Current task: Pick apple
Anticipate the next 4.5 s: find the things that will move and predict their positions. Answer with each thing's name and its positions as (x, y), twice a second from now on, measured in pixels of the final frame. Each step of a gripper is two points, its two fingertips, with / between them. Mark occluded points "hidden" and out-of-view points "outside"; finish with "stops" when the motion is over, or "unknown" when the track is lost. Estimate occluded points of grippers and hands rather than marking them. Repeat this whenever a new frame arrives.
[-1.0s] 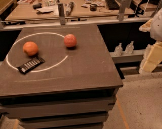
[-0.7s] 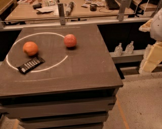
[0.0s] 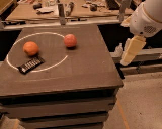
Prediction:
red apple: (70, 41) (70, 41) (70, 41) (70, 41) (70, 41) (70, 41) (70, 41) (70, 41) (68, 42) (69, 38)
robot gripper: (124, 64)/(121, 24) (102, 58)/(102, 23) (81, 54)/(82, 24) (70, 54)/(73, 26) (66, 54)/(69, 28) (66, 52)/(69, 30) (67, 51)/(69, 32) (67, 49)/(69, 34) (67, 48)/(68, 37) (67, 43)/(68, 32)

